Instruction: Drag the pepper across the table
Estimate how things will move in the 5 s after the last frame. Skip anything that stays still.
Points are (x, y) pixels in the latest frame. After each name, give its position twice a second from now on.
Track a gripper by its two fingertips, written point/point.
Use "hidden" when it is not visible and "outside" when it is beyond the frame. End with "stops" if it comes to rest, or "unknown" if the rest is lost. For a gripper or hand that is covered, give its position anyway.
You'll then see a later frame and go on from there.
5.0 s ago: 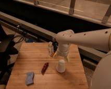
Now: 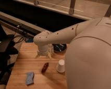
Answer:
robot's right gripper: (38, 58)/(52, 58) (38, 61)/(51, 62) (38, 62)/(51, 64) (38, 63)/(50, 65) (37, 64)/(50, 66) (39, 66)/(51, 68) (40, 68)/(52, 71) (42, 69)/(51, 72) (45, 70)/(48, 70) (45, 69)/(47, 70) (42, 70)/(45, 70)

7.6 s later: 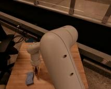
dark red pepper: (36, 70) (34, 70) (32, 69) (30, 69) (28, 69) (26, 69) (26, 69) (25, 70) (24, 70) (22, 70) (22, 70)
robot's right gripper: (36, 72)/(39, 72) (35, 71)/(38, 71) (33, 67)/(36, 66) (26, 66)/(32, 66) (27, 68)/(29, 68) (26, 69)/(27, 69) (26, 70)/(27, 70) (25, 71)/(27, 71) (25, 71)/(26, 71) (22, 70)/(23, 70) (21, 71)/(22, 70)

